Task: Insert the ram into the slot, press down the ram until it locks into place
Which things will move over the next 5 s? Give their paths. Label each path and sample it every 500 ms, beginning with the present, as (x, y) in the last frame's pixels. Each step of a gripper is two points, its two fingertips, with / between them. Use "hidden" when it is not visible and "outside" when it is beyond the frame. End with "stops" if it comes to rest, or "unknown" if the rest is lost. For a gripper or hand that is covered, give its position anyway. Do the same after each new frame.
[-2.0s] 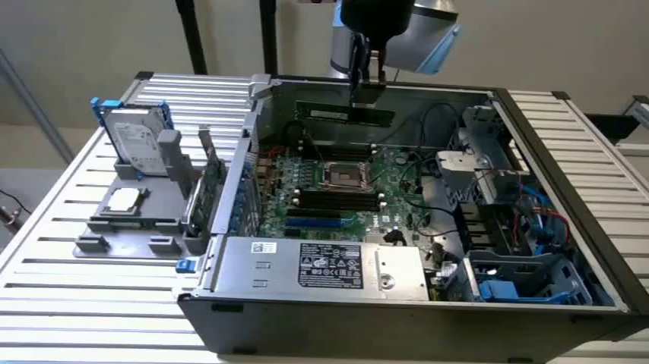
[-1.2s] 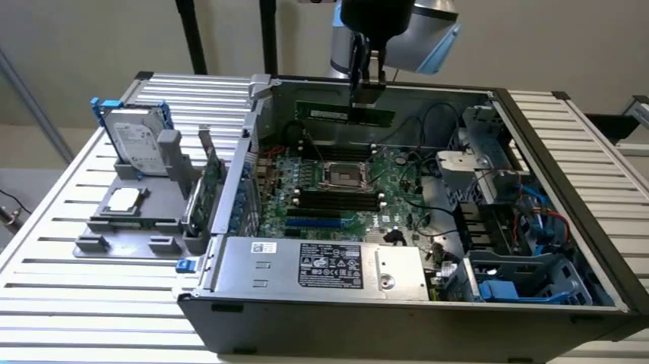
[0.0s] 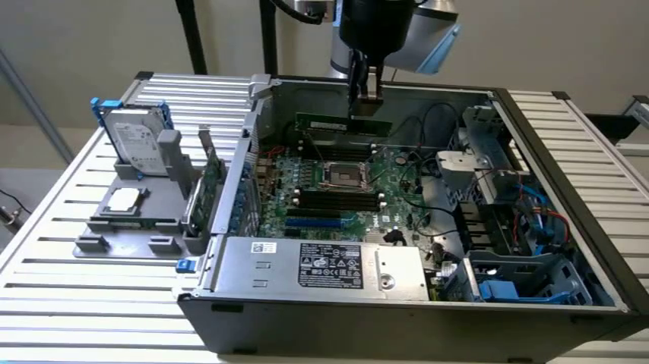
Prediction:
green RAM stick: (344, 124) (345, 130) (345, 135) (345, 141) (345, 148) (345, 155) (346, 163) (347, 167) (346, 171) (346, 174) (345, 177)
gripper: (356, 120)/(356, 122) (357, 125)/(357, 127) (357, 130)/(357, 131) (356, 135)/(356, 136) (356, 140)/(356, 142) (355, 147)/(356, 149) (356, 154)/(356, 156) (356, 159)/(356, 160) (355, 163)/(355, 164) (354, 165)/(354, 167) (353, 169)/(353, 170)

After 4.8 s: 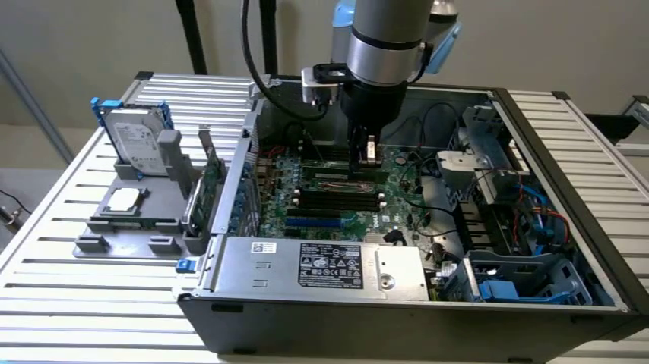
green RAM stick: (346, 176) (345, 180) (344, 183) (343, 185) (343, 187) (343, 189) (342, 190) stops
gripper: (353, 167)/(354, 169) (352, 171)/(353, 172) (352, 174)/(352, 176) (348, 177)/(348, 179) (348, 178)/(349, 180) (351, 180)/(351, 182) (350, 181)/(350, 183) stops

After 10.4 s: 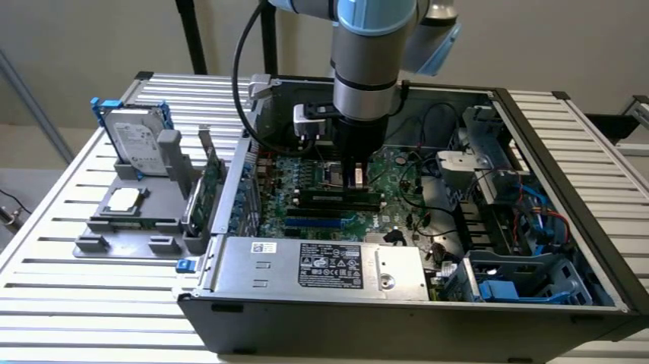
gripper: (347, 189)/(347, 190) (347, 189)/(347, 191) (346, 187)/(347, 191) (348, 180)/(348, 184) (344, 177)/(345, 181) stops

